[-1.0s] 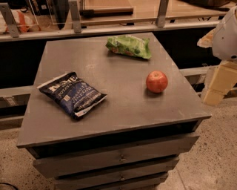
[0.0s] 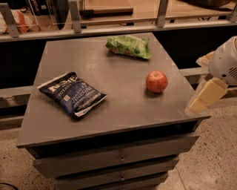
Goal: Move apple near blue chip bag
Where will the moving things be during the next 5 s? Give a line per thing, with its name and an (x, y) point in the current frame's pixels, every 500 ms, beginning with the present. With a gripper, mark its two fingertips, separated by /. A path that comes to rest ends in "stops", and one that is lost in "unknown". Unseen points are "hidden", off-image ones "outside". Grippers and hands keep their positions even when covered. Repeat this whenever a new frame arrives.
red apple: (157, 82) (157, 82) (157, 82) (157, 82) (157, 82) (156, 81) (153, 81) (150, 80) (137, 79) (120, 77) (112, 77)
robot gripper: (189, 112)/(197, 62) (174, 108)/(187, 66) (162, 103)/(175, 65) (163, 103)/(176, 65) (159, 101)/(174, 64) (154, 97)/(168, 64) (149, 94)/(161, 67) (145, 91)/(153, 70) (131, 88)/(138, 69) (115, 87)/(121, 68) (106, 86)/(113, 68)

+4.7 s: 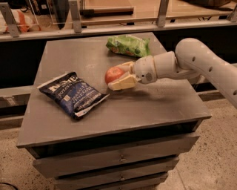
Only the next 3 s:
red apple: (115, 77) (110, 77) (105, 78) (102, 78) (104, 79) stops
robot gripper: (110, 86)/(116, 68) (105, 86)/(111, 68) (100, 86)/(106, 68) (96, 87)/(103, 69) (99, 88)/(104, 68) (103, 90)/(108, 65) (107, 93)/(115, 60)

